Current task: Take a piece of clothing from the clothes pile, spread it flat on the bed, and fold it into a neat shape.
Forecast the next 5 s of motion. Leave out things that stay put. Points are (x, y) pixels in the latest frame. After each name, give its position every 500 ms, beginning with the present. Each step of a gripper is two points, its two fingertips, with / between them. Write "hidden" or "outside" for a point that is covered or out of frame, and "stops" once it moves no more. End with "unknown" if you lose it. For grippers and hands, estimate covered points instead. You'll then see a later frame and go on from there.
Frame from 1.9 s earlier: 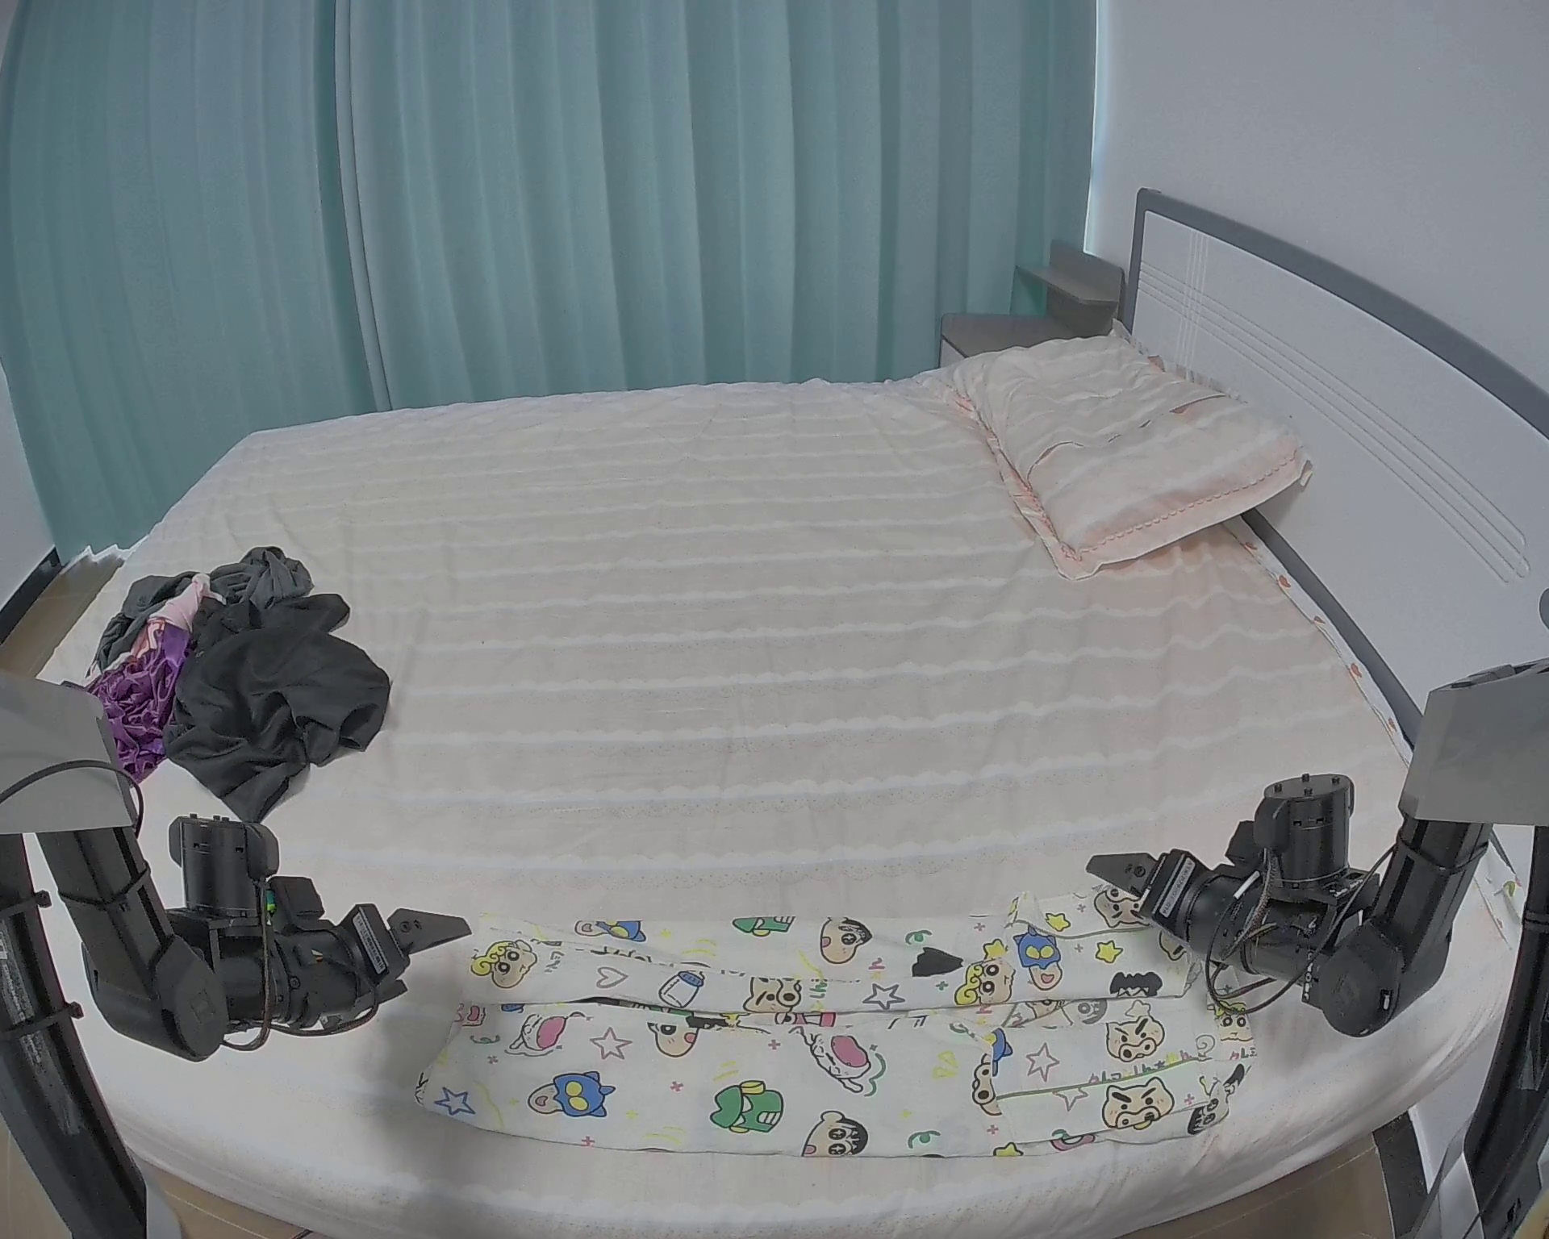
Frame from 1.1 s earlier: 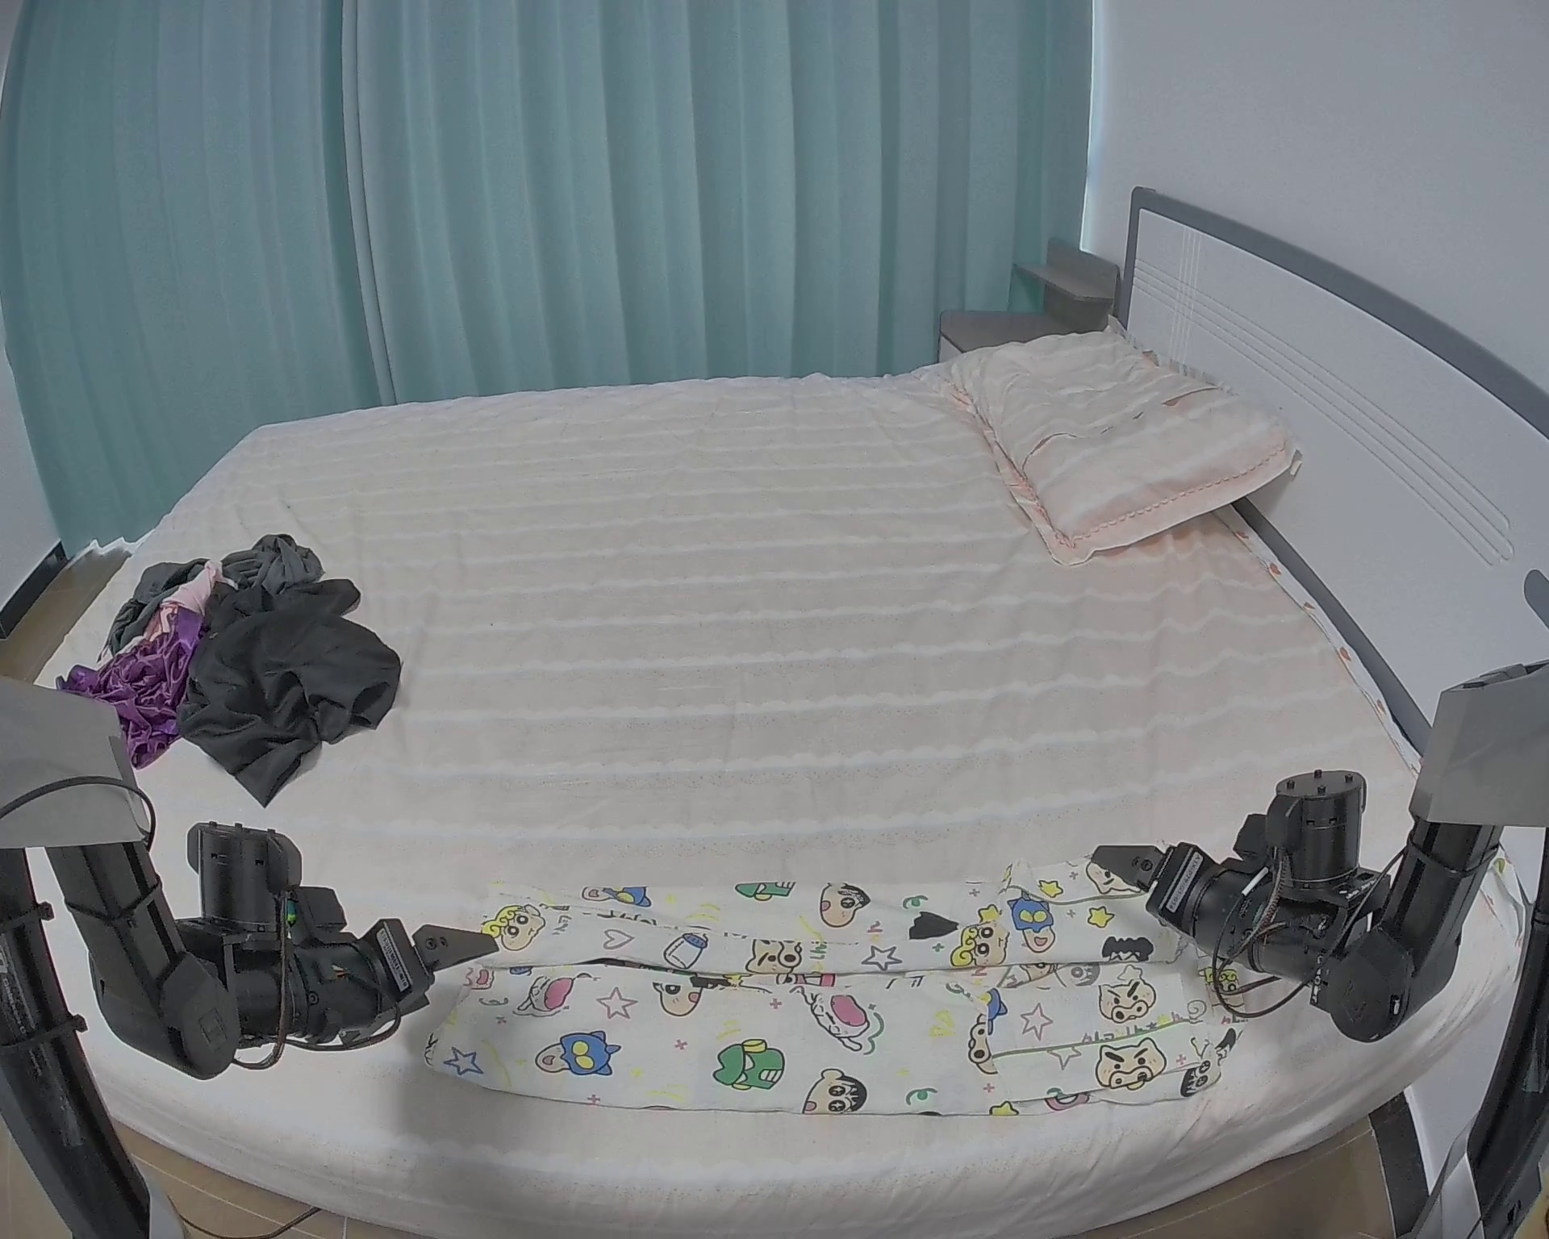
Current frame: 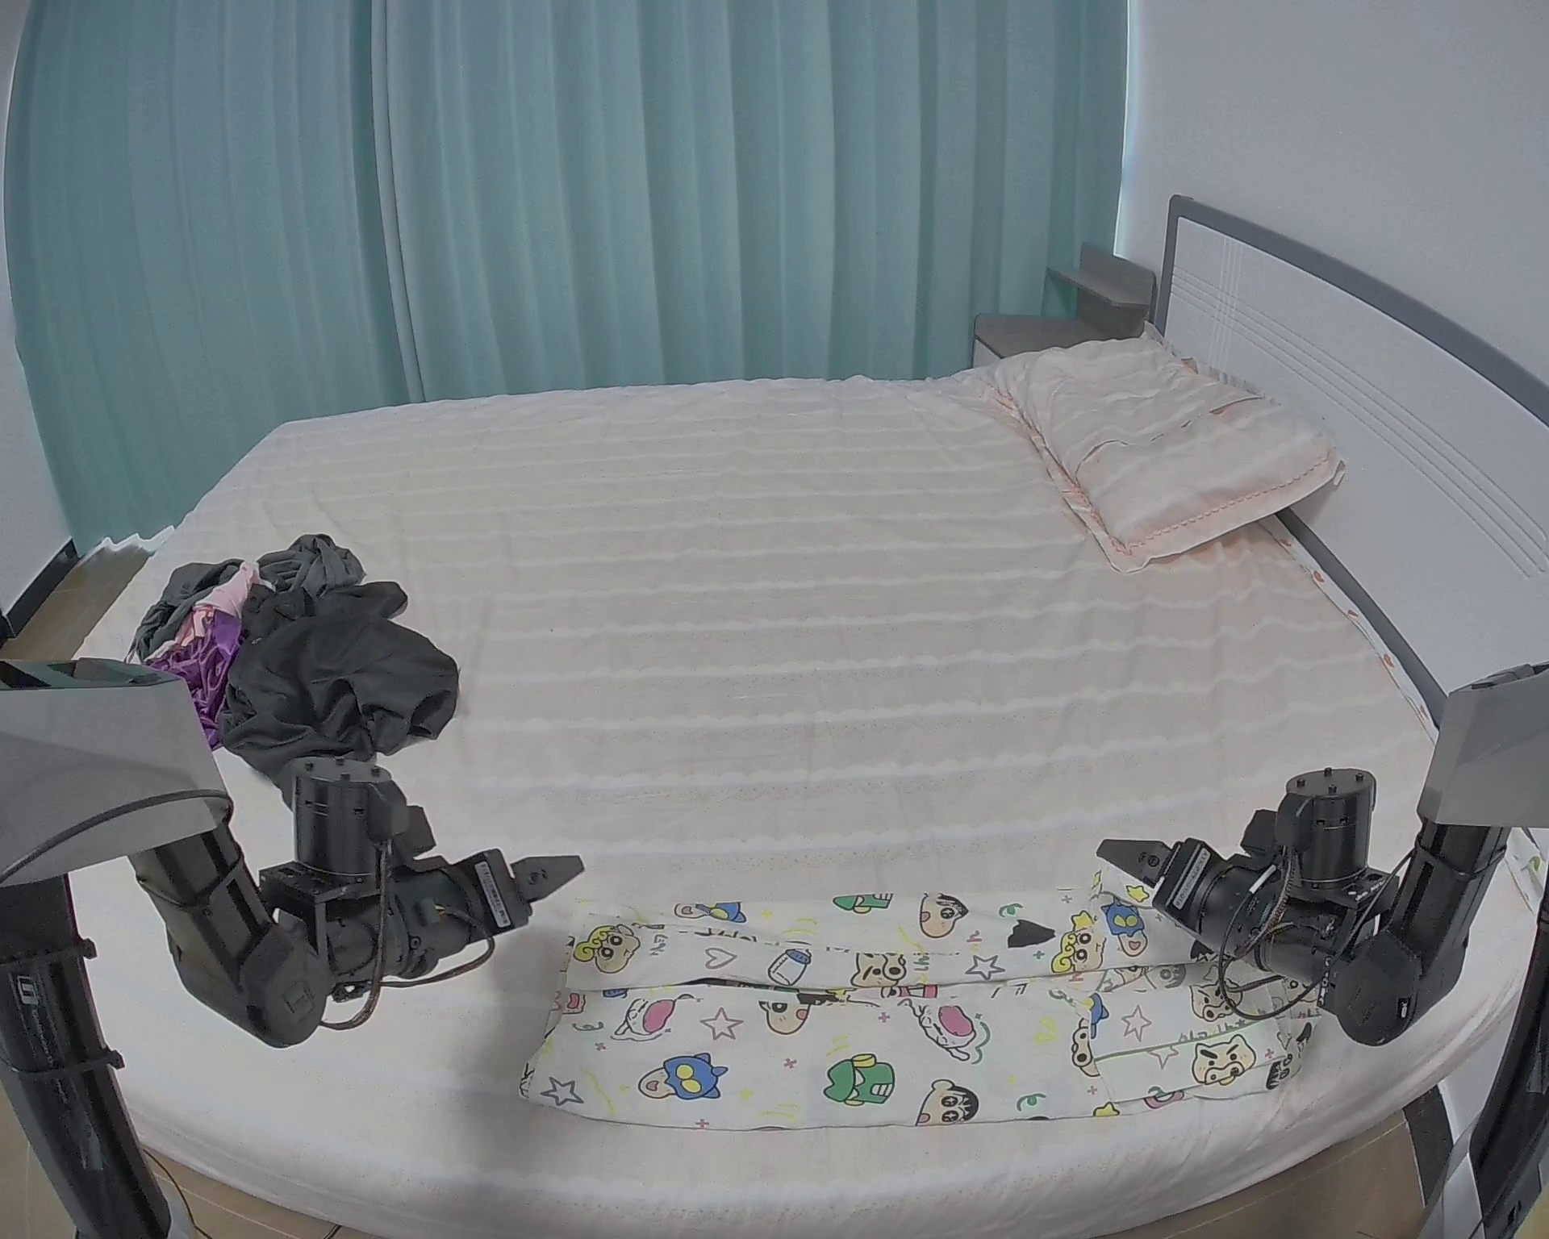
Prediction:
robot's left gripper: (485, 900)/(573, 865) (565, 924)/(663, 911) (597, 940)/(660, 934) (608, 928)/(613, 928) (578, 968)/(582, 968) (574, 1023)/(579, 1024) (576, 1046)/(581, 1048) (575, 1050)/(579, 1051) (575, 1046)/(579, 1047) (568, 1009)/(572, 1010) (551, 900)/(556, 901)
robot's right gripper: (1104, 849)/(1170, 900) (1106, 852)/(1171, 902) (1104, 858)/(1170, 908) (1103, 862)/(1169, 911) (1104, 860)/(1170, 910) (1109, 866)/(1176, 913) (1164, 902)/(1239, 930) (1193, 915)/(1268, 940) (1178, 922)/(1248, 945) (1218, 924)/(1221, 925) (1228, 891)/(1231, 892)

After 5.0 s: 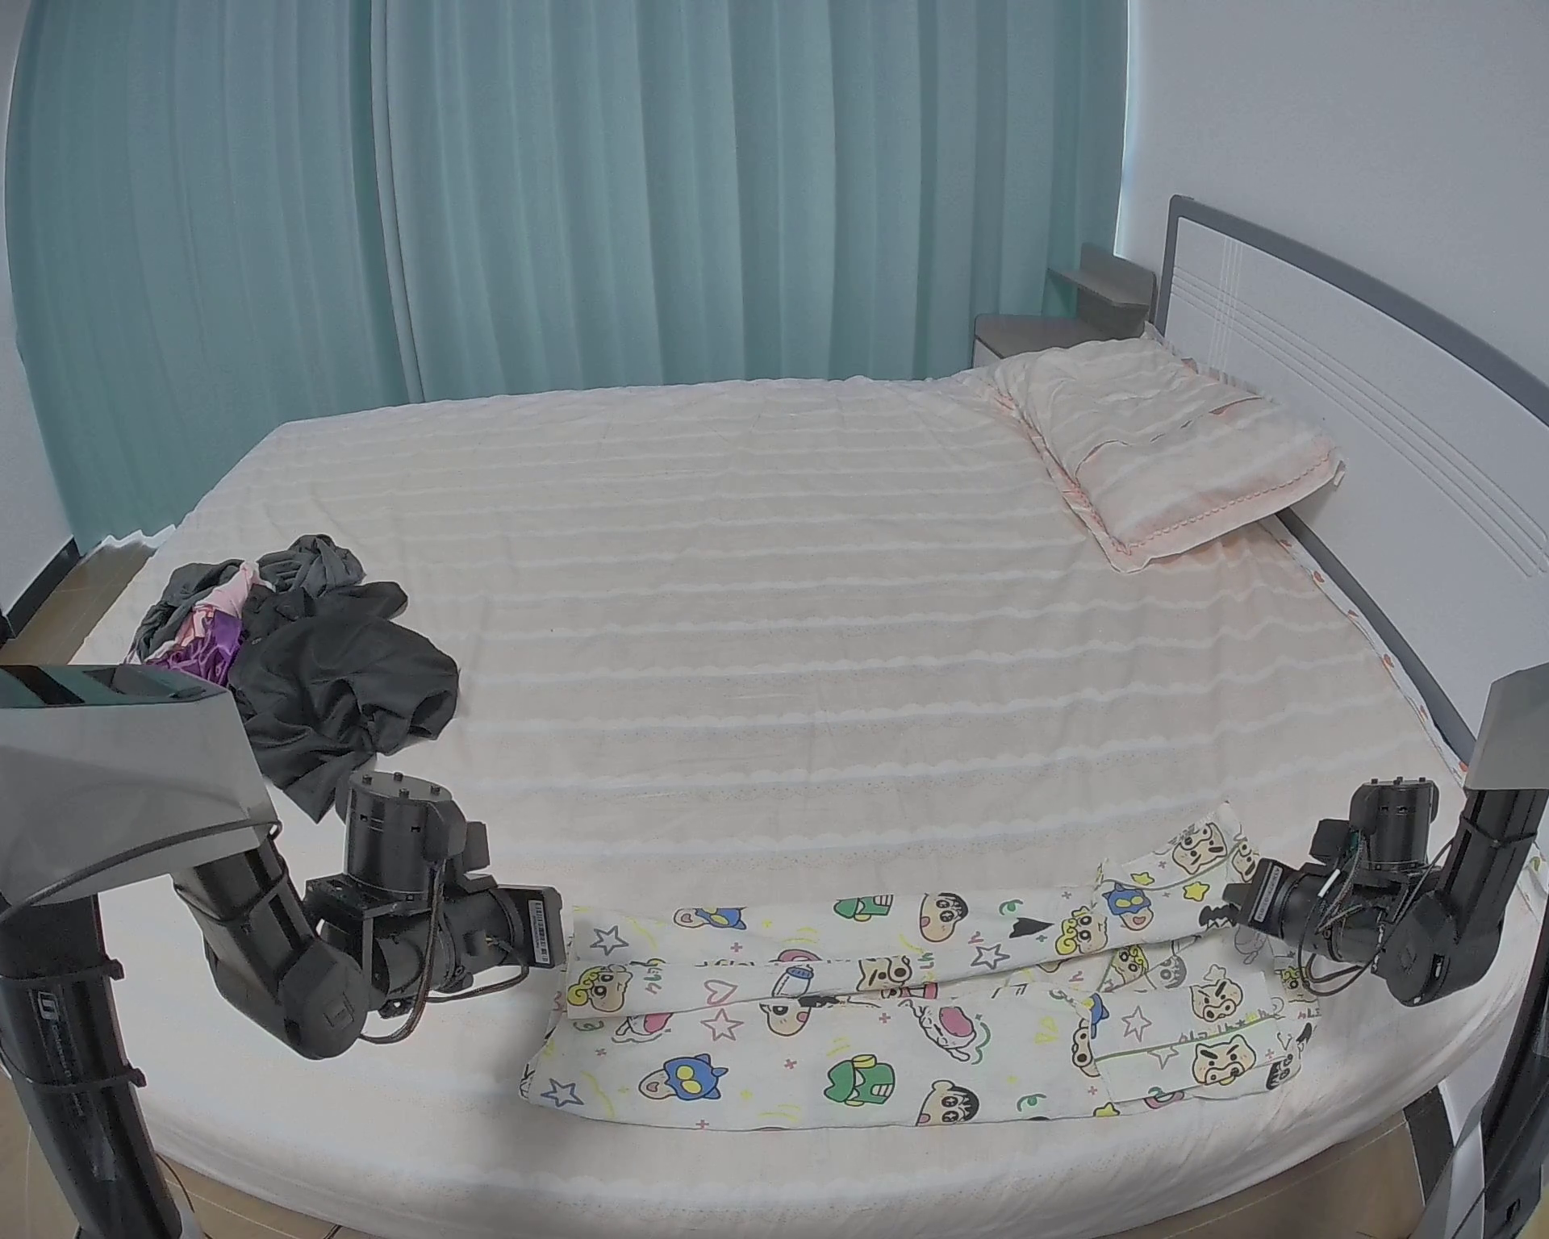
white cartoon-print garment: (937, 995) (937, 995) (937, 995) (937, 995) (933, 989) (925, 973) (916, 952) (914, 948) (918, 956) (921, 969) (925, 989)
robot's left gripper: (551, 900)/(556, 901) (550, 942)/(644, 933) (572, 976)/(663, 965) (594, 974)/(658, 966) (610, 923)/(615, 922) (606, 819)/(611, 818) (603, 750)/(607, 749) (592, 740)/(596, 739) (589, 770)/(593, 769) (563, 844)/(567, 843) (560, 930)/(565, 930)
robot's right gripper: (1228, 891)/(1231, 892) (1227, 889)/(1231, 891) (1223, 895)/(1227, 897) (1222, 897)/(1225, 898) (1224, 887)/(1227, 888) (1227, 850)/(1230, 852) (1229, 826)/(1232, 828) (1235, 780)/(1237, 783) (1235, 778)/(1237, 780) (1235, 842)/(1238, 844) (1229, 916)/(1233, 916)

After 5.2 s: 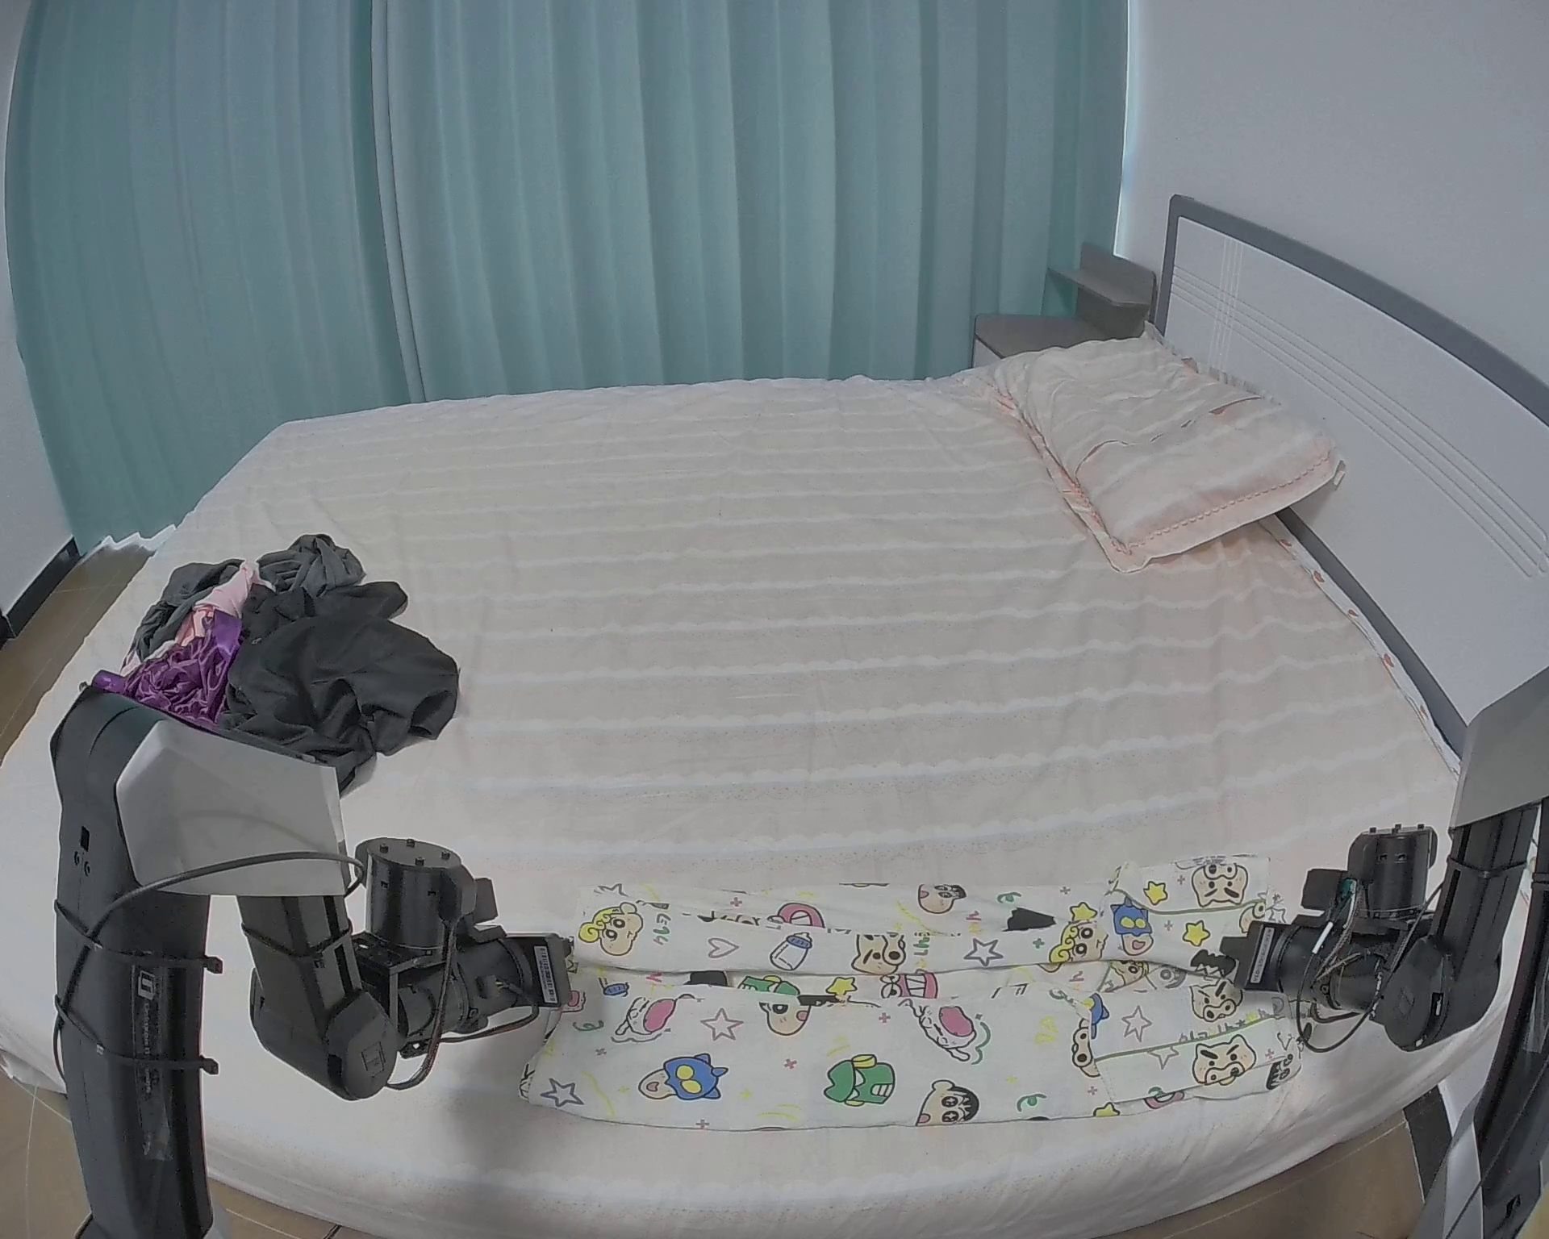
robot's left gripper: (561, 944)/(565, 944) (530, 885)/(615, 868) (597, 854)/(688, 825) (615, 879)/(705, 852) (618, 950)/(712, 944) (602, 995)/(697, 1029) (585, 985)/(679, 1040) (590, 882)/(695, 892) (736, 912)/(837, 892) (756, 966)/(852, 946) (734, 974)/(831, 953)
robot's right gripper: (1227, 942)/(1230, 942) (1194, 940)/(1270, 948) (1200, 918)/(1275, 927) (1198, 917)/(1273, 926) (1197, 915)/(1272, 924) (1200, 920)/(1275, 929) (1218, 910)/(1294, 920) (1234, 888)/(1310, 901) (1226, 888)/(1303, 900) (1217, 897)/(1294, 907) (1216, 896)/(1293, 906)

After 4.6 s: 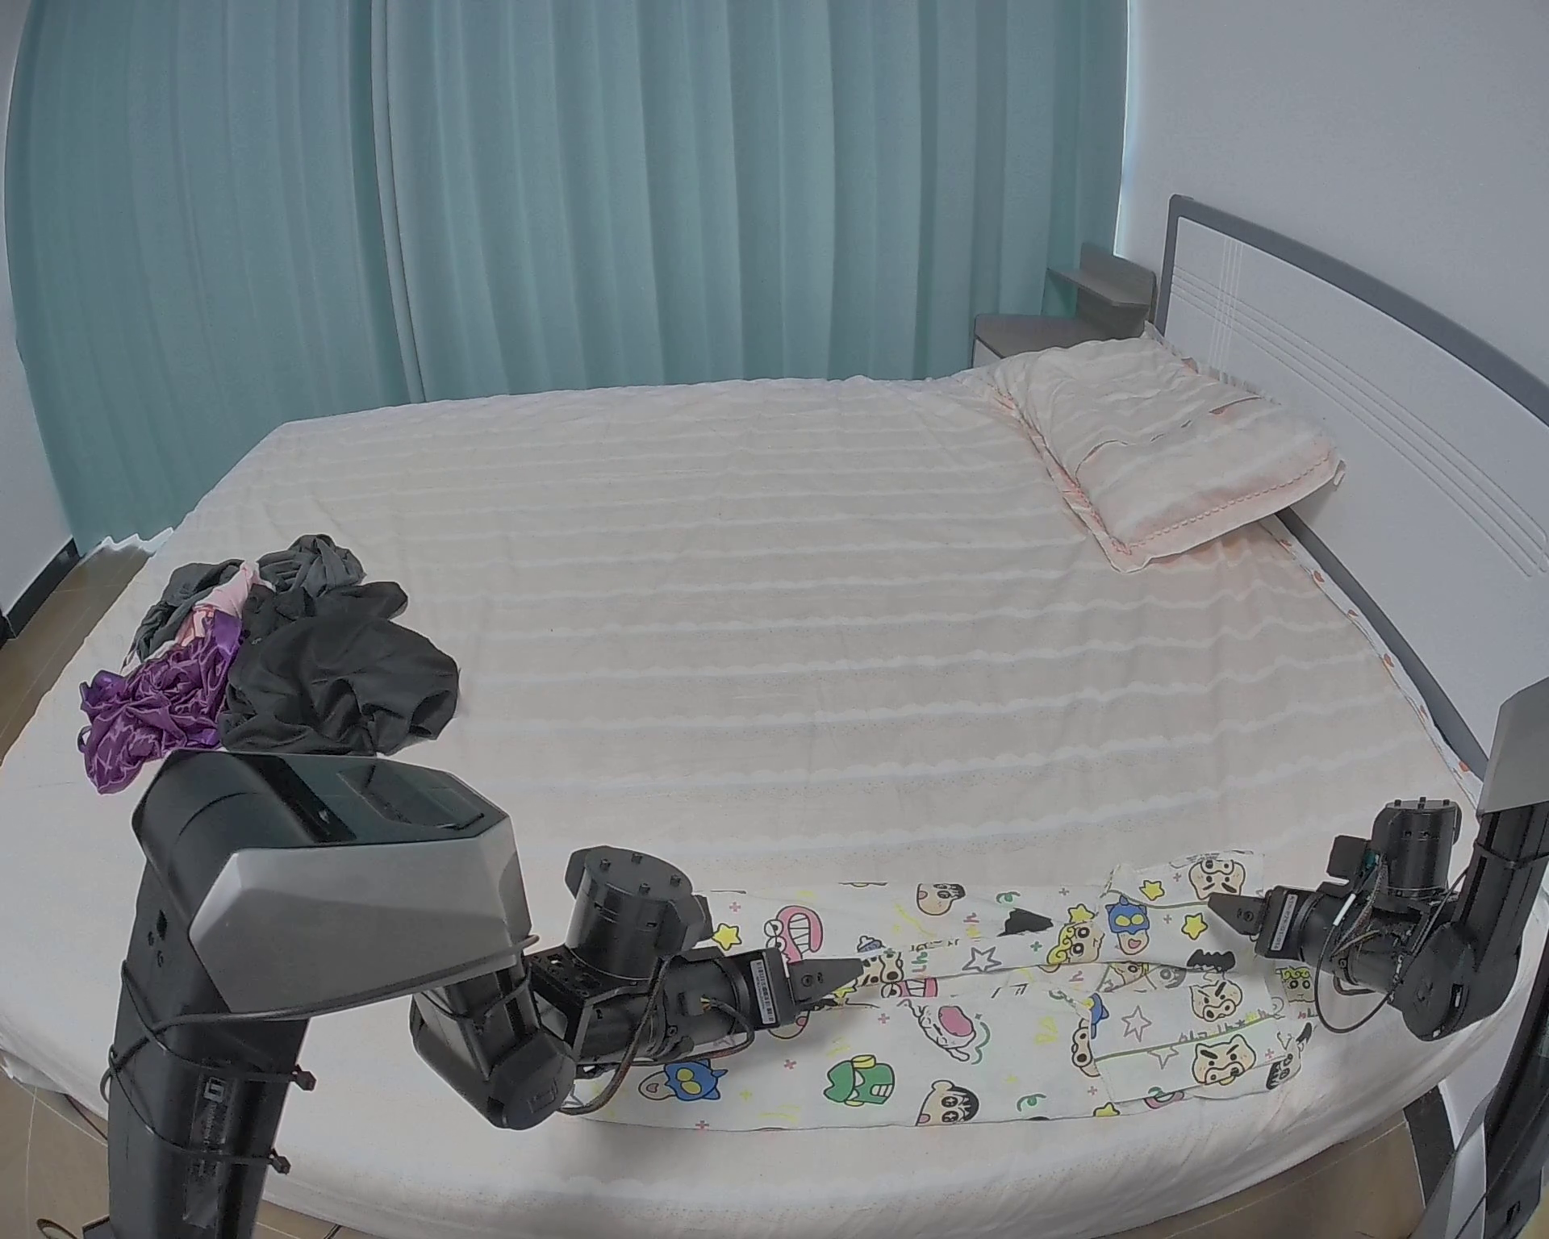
white cartoon-print garment: (927, 997) (927, 997) (927, 997) (927, 997) (927, 997) (927, 997) (925, 997) (904, 994) (826, 979) (729, 964) (604, 950)
robot's left gripper: (757, 983)/(853, 964) (722, 960)/(818, 937) (730, 950)/(826, 922) (658, 961)/(758, 943) (550, 970)/(651, 963) (546, 995)/(648, 994) (575, 1000)/(657, 1001) (602, 991)/(608, 991) (509, 921)/(515, 920) (341, 856)/(345, 854) (191, 796)/(194, 792)
robot's right gripper: (1216, 898)/(1293, 908) (1217, 895)/(1293, 905) (1213, 896)/(1290, 906) (1213, 897)/(1290, 908) (1212, 900)/(1289, 910) (1207, 904)/(1285, 913) (1207, 905)/(1284, 914) (1215, 899)/(1293, 909) (1241, 872)/(1316, 886) stops

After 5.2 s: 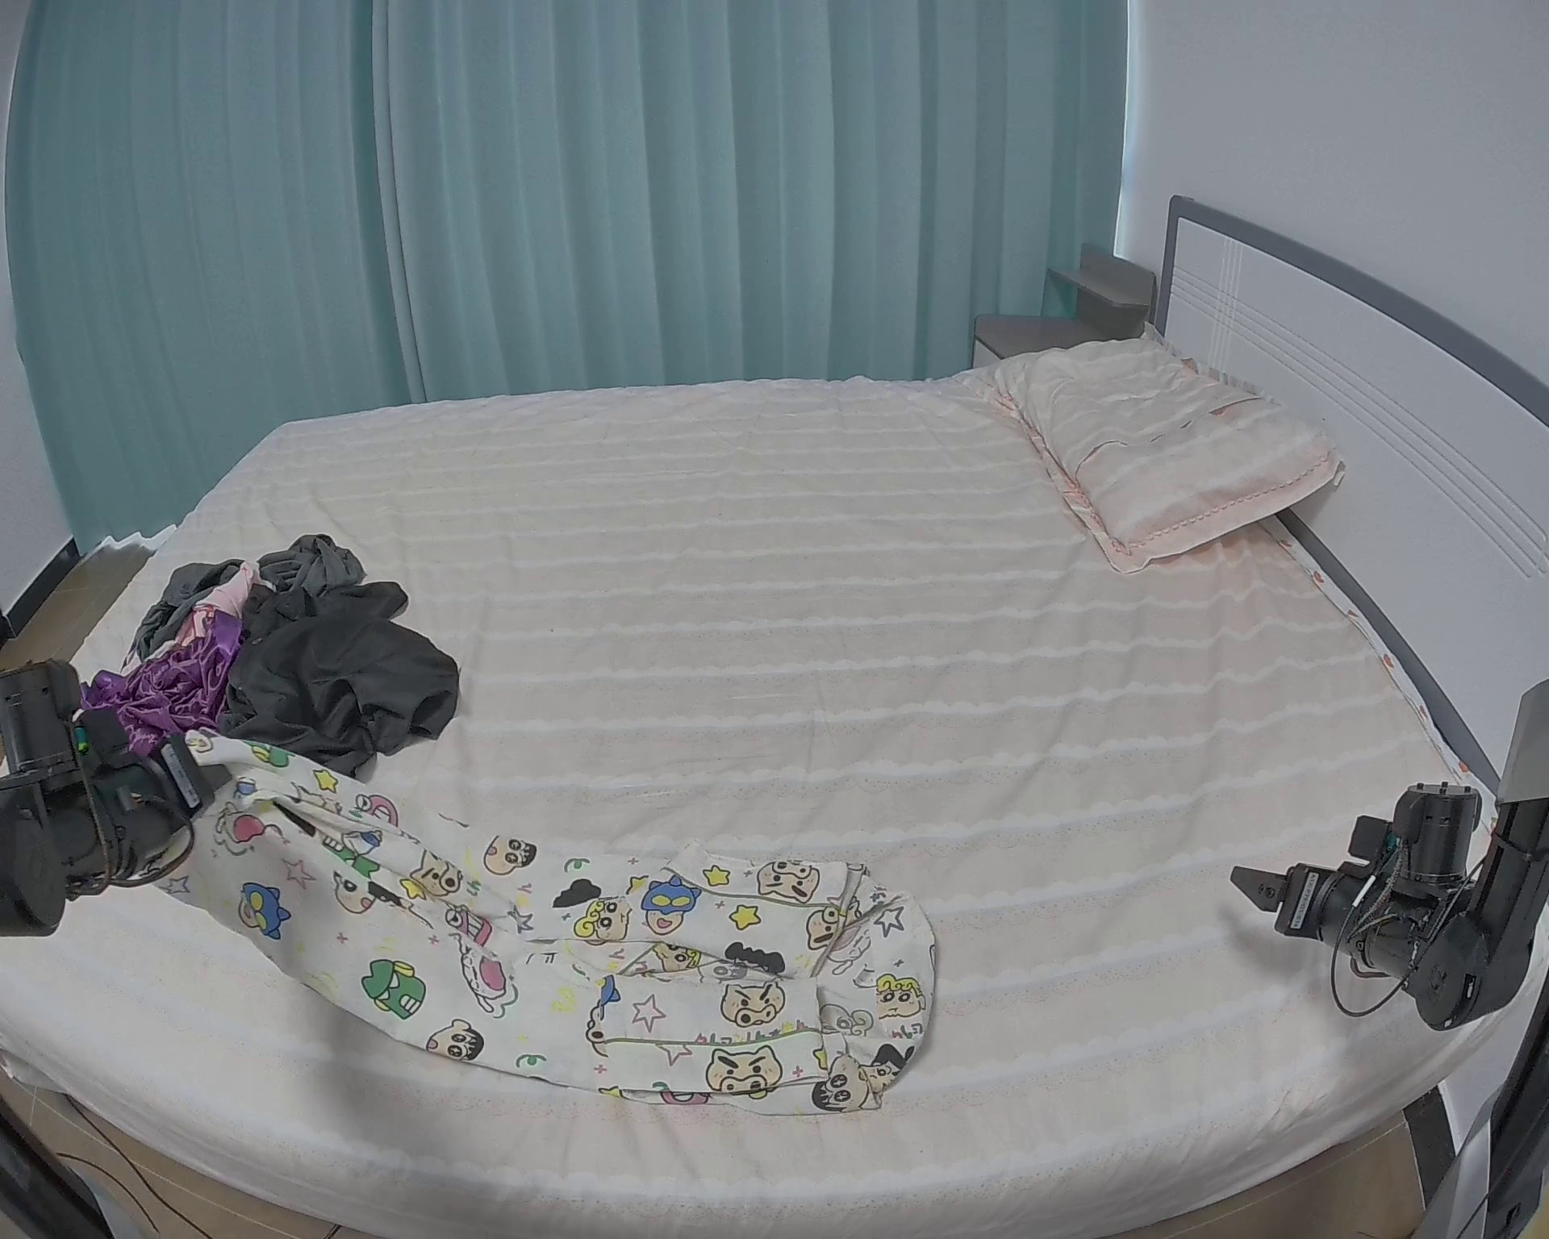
white cartoon-print garment: (554, 944) (622, 946) (721, 961) (735, 955) (744, 966) (750, 973) (750, 949) (757, 938) (784, 940) (809, 947) (817, 951)
robot's left gripper: (223, 780)/(227, 777) (492, 796)/(499, 795) (773, 846)/(781, 845) (856, 854)/(864, 852) (797, 893)/(919, 868) (672, 980)/(801, 937) (590, 1041)/(700, 986) (585, 1029)/(694, 977) (574, 1024)/(670, 966) (584, 1030)/(665, 969) (582, 1041)/(664, 983)
robot's right gripper: (1239, 873)/(1314, 886) (1238, 873)/(1313, 887) (1231, 878)/(1307, 890) (1227, 883)/(1303, 895) (1223, 886)/(1299, 897) (1177, 870)/(1250, 894) (1033, 916)/(1111, 943) (992, 945)/(1074, 966) (980, 950)/(1062, 969) (969, 992)/(1034, 997) (1022, 1014)/(1026, 1014)

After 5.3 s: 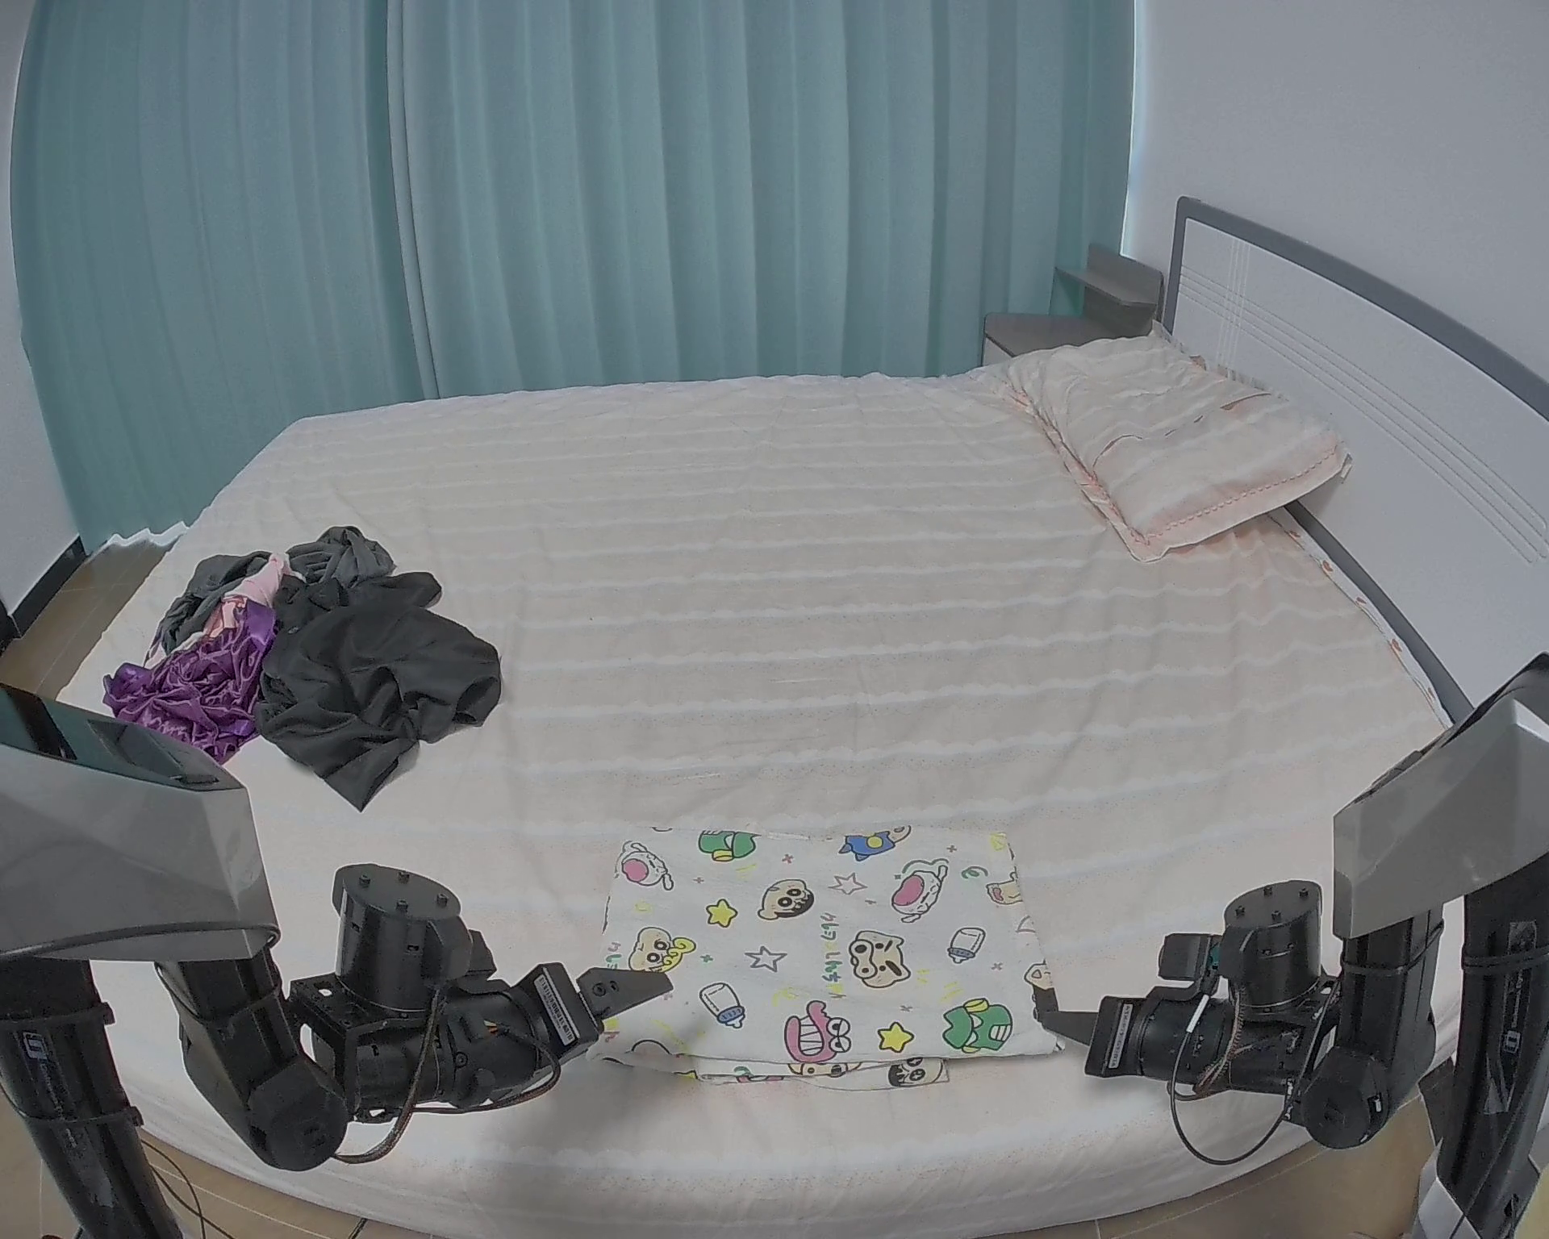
white cartoon-print garment: (825, 953) (825, 953) (825, 953) (825, 953) (825, 953) (826, 953) (828, 951) (830, 951) (830, 960) (830, 999) (830, 1018)
robot's left gripper: (582, 1042)/(664, 984) (583, 1044)/(665, 987) (583, 1045)/(665, 987) (583, 1045)/(665, 988) (583, 1046)/(666, 989) (583, 1046)/(666, 989) (582, 1047)/(665, 990) (580, 1045)/(663, 988) (575, 1041)/(659, 983) (571, 1043)/(657, 987) (574, 1005)/(669, 970)
robot's right gripper: (1048, 1017)/(1052, 1017) (1039, 1027)/(1086, 1024) (1007, 884)/(1085, 898) (956, 827)/(1029, 856) (941, 837)/(1011, 868) (976, 853)/(980, 855) (1003, 834)/(1006, 836) (1002, 831)/(1026, 840) (1018, 838)/(1102, 870) (1011, 883)/(1095, 908) (988, 944)/(1077, 956)

